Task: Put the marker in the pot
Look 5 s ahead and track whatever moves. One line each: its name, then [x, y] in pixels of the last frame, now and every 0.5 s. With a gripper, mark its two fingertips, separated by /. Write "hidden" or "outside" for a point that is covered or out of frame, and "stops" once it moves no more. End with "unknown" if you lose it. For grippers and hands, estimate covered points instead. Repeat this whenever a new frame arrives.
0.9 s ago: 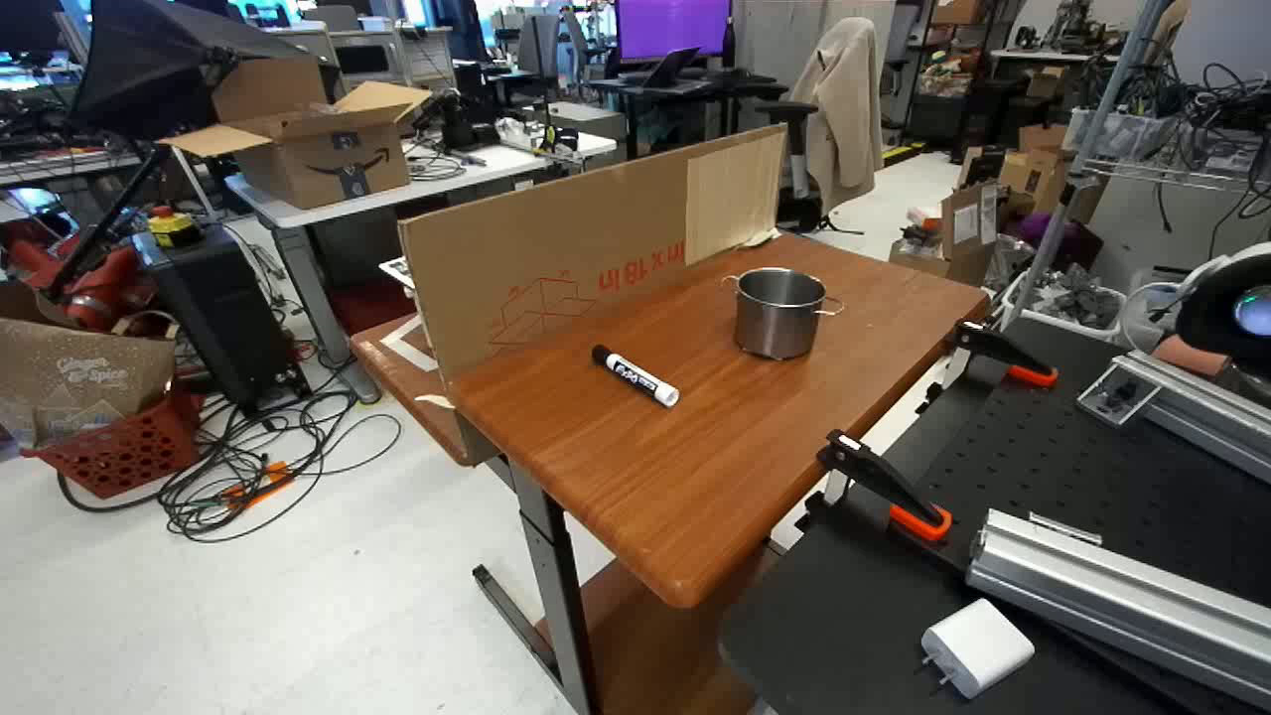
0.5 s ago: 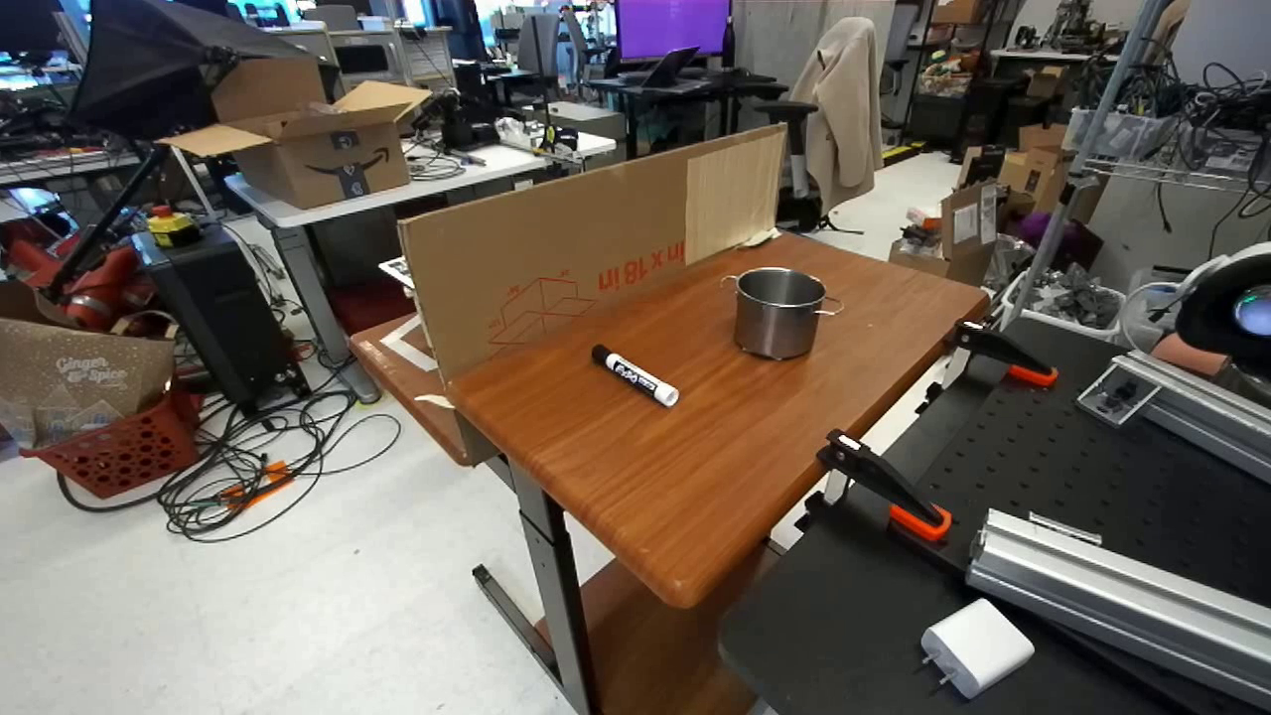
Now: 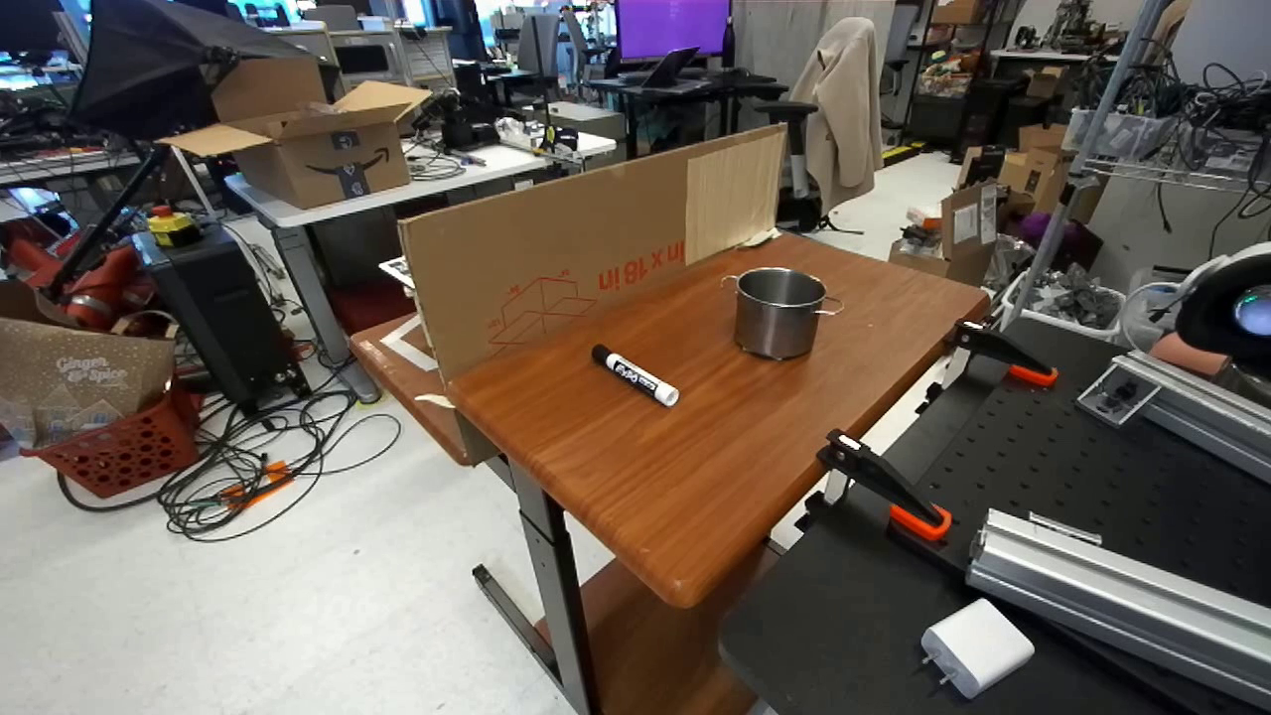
black and white marker: [635, 375] [635, 375] [635, 375] [635, 375] [635, 375] [635, 375] [635, 375] [632, 379] [630, 375] [617, 321] [665, 258]
gripper: outside [857, 48]/[804, 60] [773, 137]/[709, 149] [706, 219]/[636, 238] [667, 281]/[594, 307] [657, 327]/[587, 358] [630, 349]/[581, 372] [617, 356]/[604, 363] [617, 353]/[603, 360] [600, 298]/[586, 304] [650, 227]/[636, 232]

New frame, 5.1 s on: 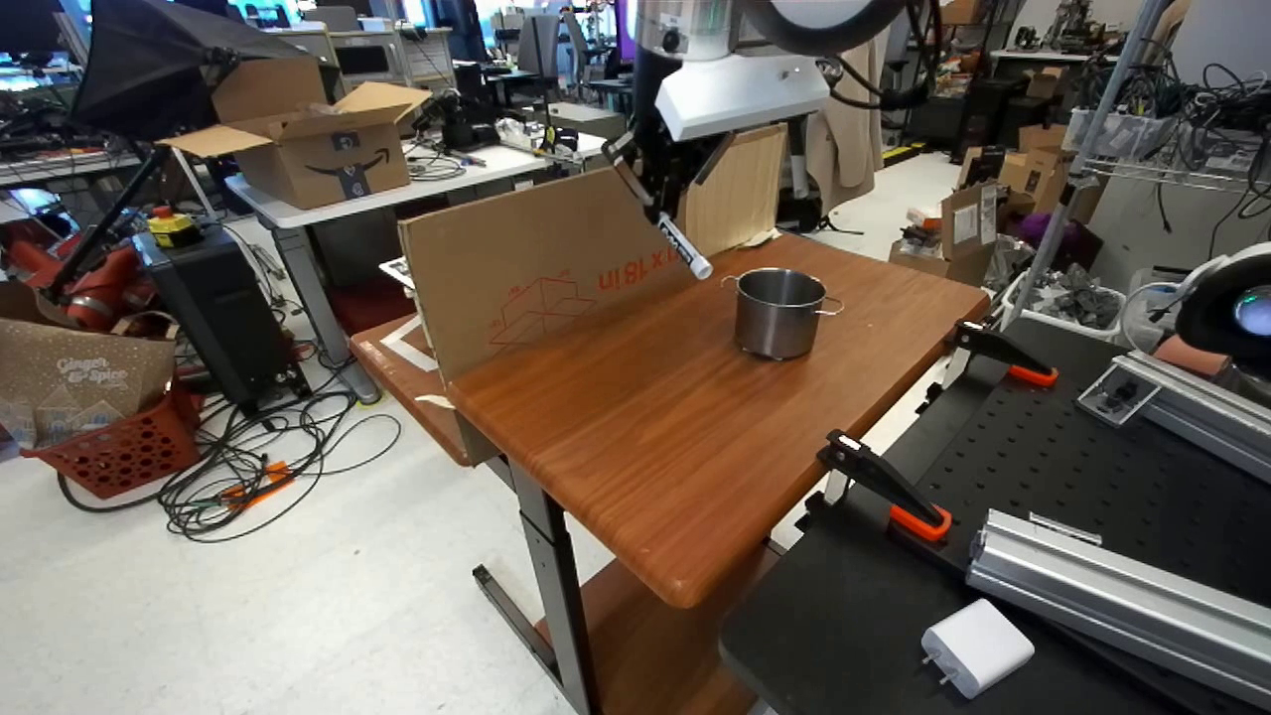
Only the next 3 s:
black and white marker: [679, 240] [709, 250] [739, 259] [764, 268] [769, 278] [771, 294] [776, 294]
gripper: [666, 213]/[652, 218] [716, 197]/[702, 201] [732, 223]/[718, 227] [753, 232]/[739, 236] [759, 241]/[744, 245] [768, 255]/[747, 262] [782, 238]/[722, 258]

